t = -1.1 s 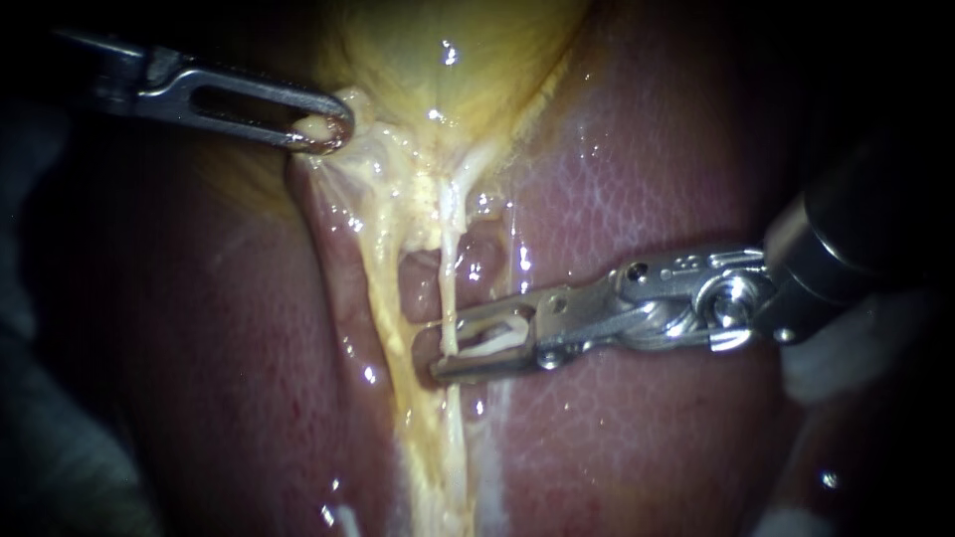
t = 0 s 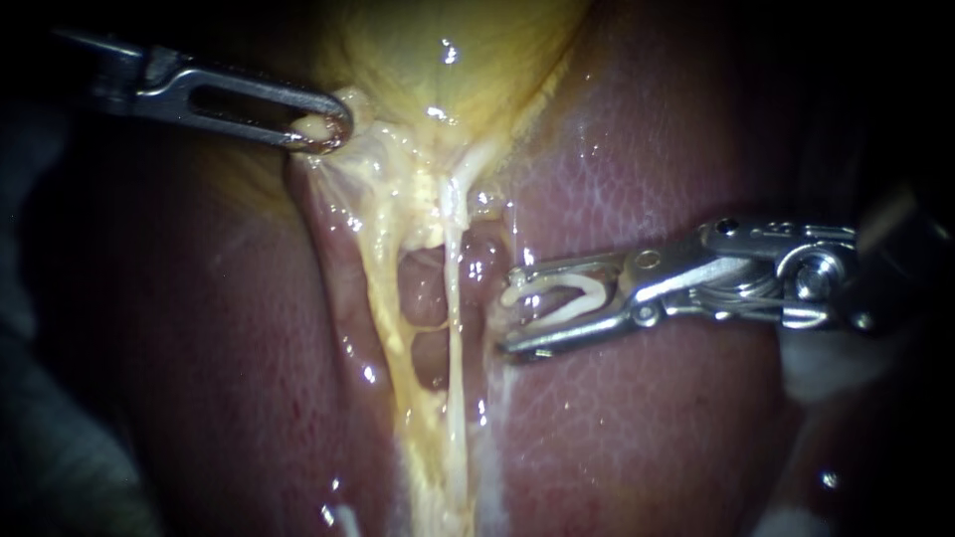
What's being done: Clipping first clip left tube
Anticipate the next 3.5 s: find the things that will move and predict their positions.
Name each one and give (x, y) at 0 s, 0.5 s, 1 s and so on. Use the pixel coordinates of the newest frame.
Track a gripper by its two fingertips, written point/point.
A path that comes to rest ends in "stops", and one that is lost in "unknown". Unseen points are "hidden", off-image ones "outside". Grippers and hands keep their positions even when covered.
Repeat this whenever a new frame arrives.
white surgical clip: (554, 303) (518, 326) (482, 349) (446, 363) (410, 376) (384, 403) (378, 435) (378, 439)
thick yellowish tube: (397, 352) (397, 352) (397, 352) (395, 356) (394, 360) (389, 371) (385, 385) (385, 386)
right gripper: (507, 279)/(503, 351) (471, 305)/(467, 374) (435, 332)/(431, 397) (401, 345)/(394, 411) (368, 355)/(358, 423) (341, 380)/(332, 453) (329, 414)/(325, 487) (328, 422)/(325, 486)

